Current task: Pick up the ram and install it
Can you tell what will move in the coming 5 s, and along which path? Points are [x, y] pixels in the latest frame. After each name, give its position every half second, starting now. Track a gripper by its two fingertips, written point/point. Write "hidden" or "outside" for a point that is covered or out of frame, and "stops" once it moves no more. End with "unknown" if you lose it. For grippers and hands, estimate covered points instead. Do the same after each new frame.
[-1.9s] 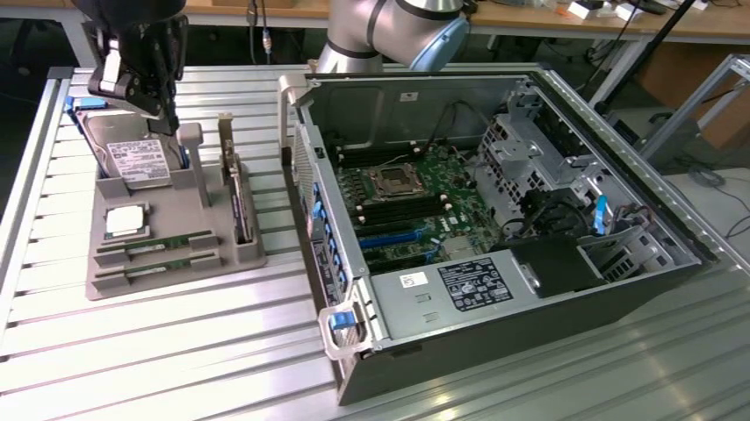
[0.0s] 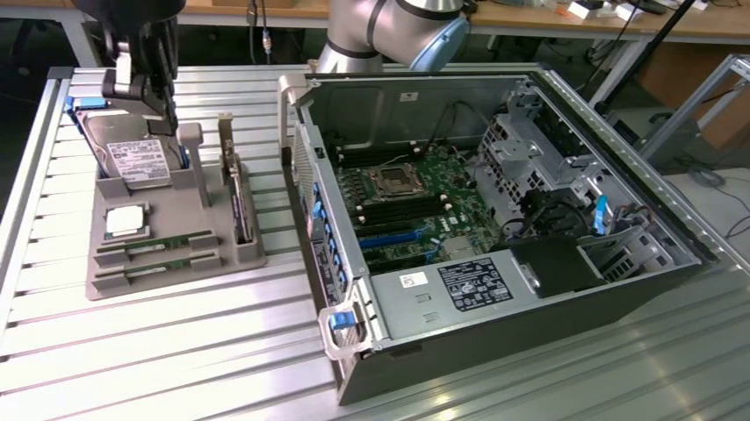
gripper: [165, 128]/[165, 128] [165, 128]/[165, 128] [165, 128]/[165, 128] [165, 128]/[165, 128] [168, 117]/[161, 138] [169, 117]/[161, 138] [169, 120]/[162, 141] [170, 124]/[163, 145] [172, 128]/[165, 148] [172, 131]/[166, 152] [173, 134]/[166, 155]

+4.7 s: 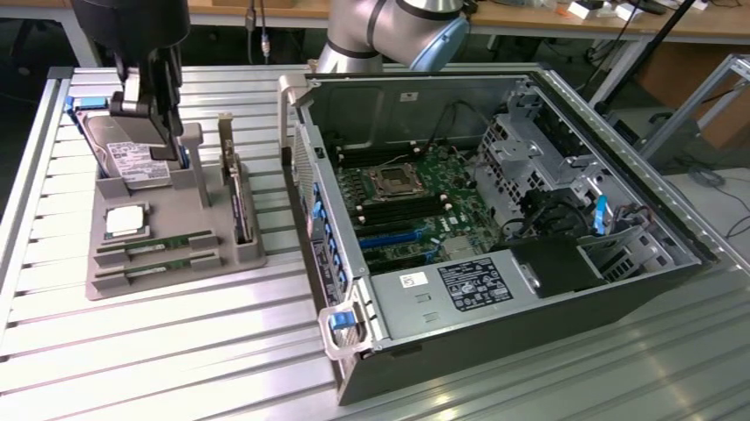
gripper: [173, 132]/[166, 153] [174, 135]/[167, 156] [175, 138]/[168, 159] [176, 142]/[169, 163] [177, 145]/[170, 166] [178, 148]/[171, 169] [178, 151]/[172, 172] [179, 154]/[173, 175] [180, 156]/[174, 177] stops

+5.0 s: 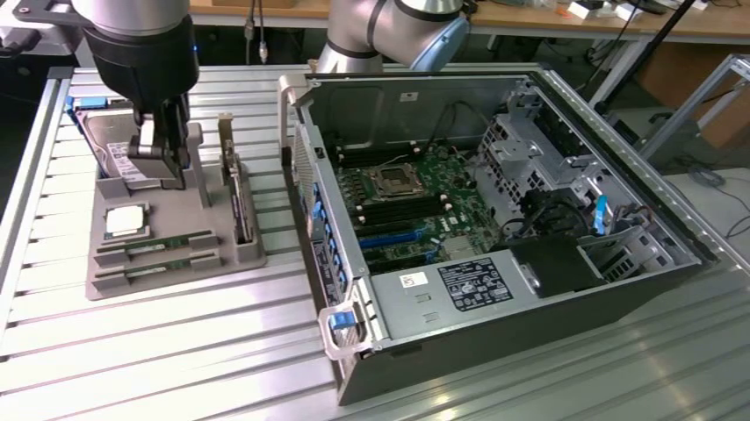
gripper: [182, 162]/[176, 183] [182, 163]/[176, 184] [183, 166]/[177, 186] [183, 167]/[178, 188] [184, 170]/[179, 191] [185, 172]/[179, 193] [186, 174]/[180, 195] [186, 177]/[181, 197] [187, 180]/[182, 200] stops

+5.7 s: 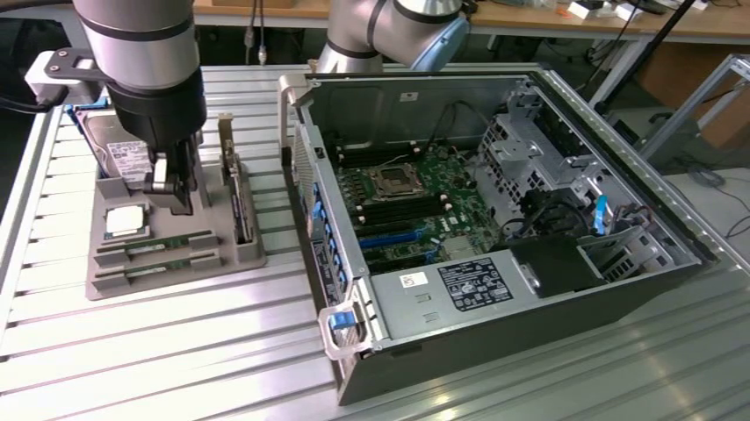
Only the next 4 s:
gripper: [190, 188]/[185, 209] [190, 190]/[185, 210] [191, 192]/[186, 212] [191, 193]/[186, 214] [192, 195]/[187, 215] [193, 197]/[187, 217] [193, 198]/[187, 218] stops

